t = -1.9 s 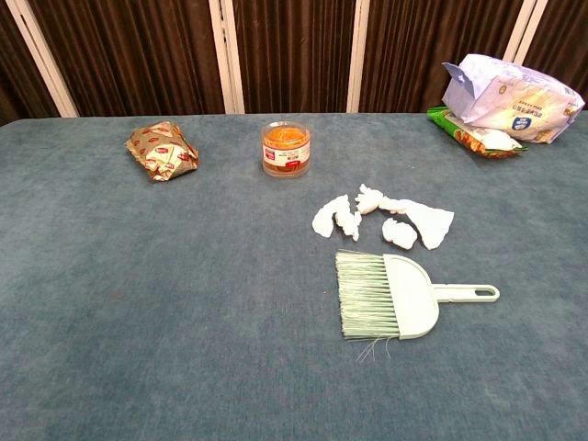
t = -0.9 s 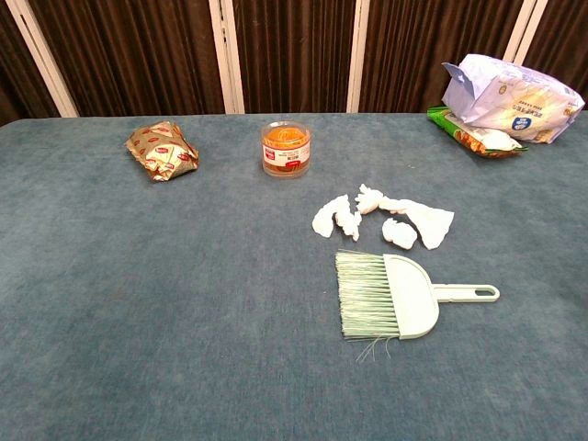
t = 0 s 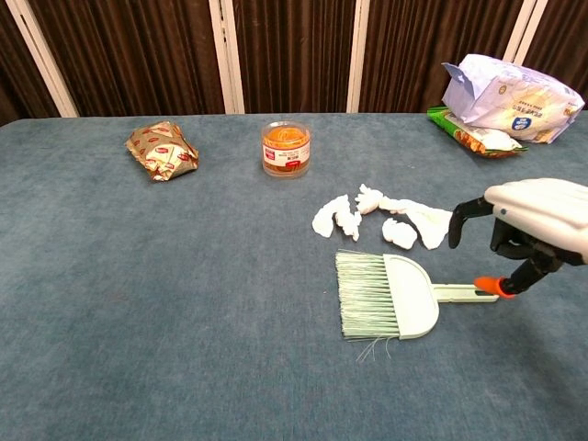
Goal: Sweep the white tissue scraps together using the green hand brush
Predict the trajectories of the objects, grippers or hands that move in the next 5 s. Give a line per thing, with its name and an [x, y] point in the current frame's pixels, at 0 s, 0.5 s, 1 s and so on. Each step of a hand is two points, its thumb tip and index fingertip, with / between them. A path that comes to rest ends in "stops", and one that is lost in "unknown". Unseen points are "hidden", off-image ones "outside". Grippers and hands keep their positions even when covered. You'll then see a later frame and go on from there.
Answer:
green hand brush: [402, 296] [402, 296] [404, 296] [404, 291] [395, 246] [369, 230] [389, 212] [472, 161] [445, 137] [394, 177] [429, 183]
twisted white tissue scrap: [336, 217] [336, 217] [336, 217] [336, 217] [336, 217] hidden [347, 215] [364, 220] [372, 223] hidden hidden
long white tissue scrap: [424, 219] [424, 219] [424, 219] [424, 219] [424, 219] [424, 219] [424, 219] [446, 200] [457, 191] stops
round white tissue wad: [400, 233] [400, 233] [400, 233] [400, 233] hidden [400, 233] [400, 233] [424, 221] [435, 215] stops
five-fingered robot hand: [476, 282]/[453, 246] [468, 305]/[449, 270] [465, 313]/[459, 287] [467, 302]/[464, 280] [462, 245]/[458, 223] [430, 220]/[426, 199] [447, 198]/[442, 180] [535, 138]/[524, 119] [510, 108]/[498, 87] [454, 147]/[446, 129] [488, 151]/[478, 134]

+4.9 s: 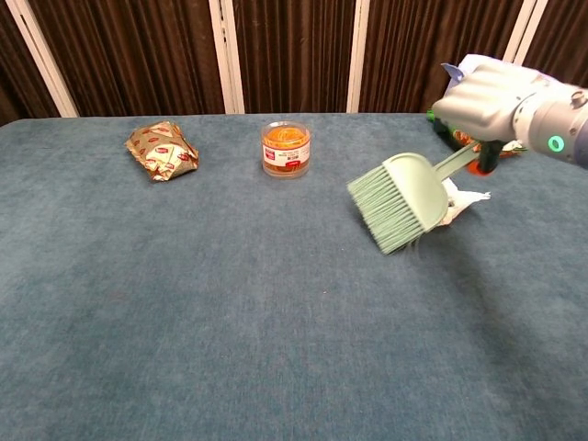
green hand brush: [409, 197] [511, 130] [456, 155] [430, 171] [474, 153] [514, 115] [529, 123] [503, 189] [477, 177] [424, 158] [403, 162]
round white tissue wad: [435, 215] [438, 214] [438, 214] [442, 212] [452, 203] [456, 199] [457, 199] hidden hidden [457, 199] [457, 199]
five-fingered robot hand: [467, 166]/[458, 150] [572, 91]/[559, 73] [514, 114]/[501, 96] [487, 131]/[474, 114] [536, 122]/[522, 106] [581, 87]/[578, 68] [586, 86]/[586, 67] [586, 141]/[573, 123] [552, 145]/[539, 126] [482, 131]/[472, 116] [455, 137]/[445, 123]

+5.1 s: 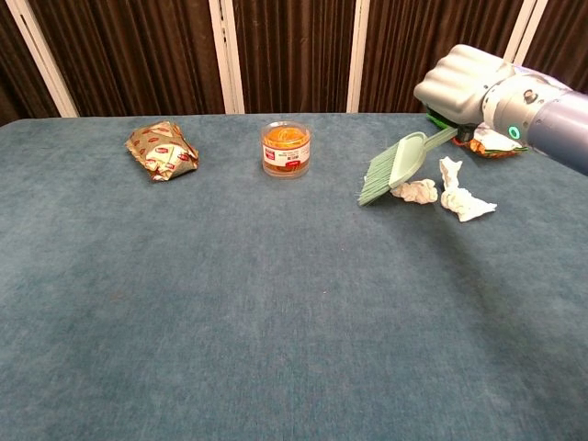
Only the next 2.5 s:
green hand brush: [401, 164] [483, 143] [523, 120] [490, 166] [475, 237] [492, 265]
twisted white tissue scrap: [414, 191] [433, 191] [425, 190] stops
small white tissue scrap: hidden [440, 167] [454, 165] [459, 164] stops
five-fingered robot hand: [452, 139]/[442, 125] [543, 114]/[533, 100] [575, 90]/[572, 75] [558, 135]/[553, 117] [553, 207]/[543, 188] [578, 237]/[540, 187]

